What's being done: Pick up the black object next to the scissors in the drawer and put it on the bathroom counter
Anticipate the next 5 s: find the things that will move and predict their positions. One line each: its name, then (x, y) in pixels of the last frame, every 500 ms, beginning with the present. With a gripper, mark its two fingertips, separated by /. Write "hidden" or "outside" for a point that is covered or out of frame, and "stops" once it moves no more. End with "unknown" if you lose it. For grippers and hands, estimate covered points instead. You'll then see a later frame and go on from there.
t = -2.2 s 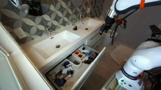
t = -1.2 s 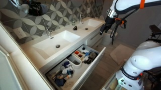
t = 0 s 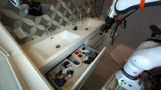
gripper: (105, 33)/(101, 35) (105, 34)/(101, 36) (104, 37)/(100, 39) (102, 37)/(97, 40) (99, 38)/(94, 41) (97, 39)/(93, 42) (97, 39)/(93, 42) (95, 39)/(91, 42) (92, 44)/(88, 47) (89, 46)/(86, 50) (88, 47)/(86, 51)

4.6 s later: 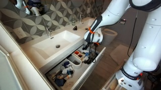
gripper: (88, 46)/(86, 50) (88, 48)/(86, 52) (88, 49)/(86, 53) (87, 49)/(85, 53) (86, 51)/(83, 54) (85, 51)/(83, 55) (84, 52)/(83, 54) (84, 52)/(83, 54) (85, 51)/(85, 51) (86, 52)/(86, 52) (86, 50)/(86, 50)

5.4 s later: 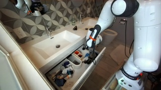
small black object: (86, 49) (87, 44) (87, 39) (87, 38) (86, 35) (83, 33) (80, 32) stops
gripper: (87, 48)/(87, 49) (88, 44)/(88, 44) (88, 37)/(88, 37) (88, 37)/(88, 37) (87, 34)/(87, 34) (83, 31)/(83, 31) (81, 31)/(81, 31) (81, 32)/(81, 32) (82, 32)/(80, 31) (85, 31)/(81, 30) (89, 27)/(85, 28)

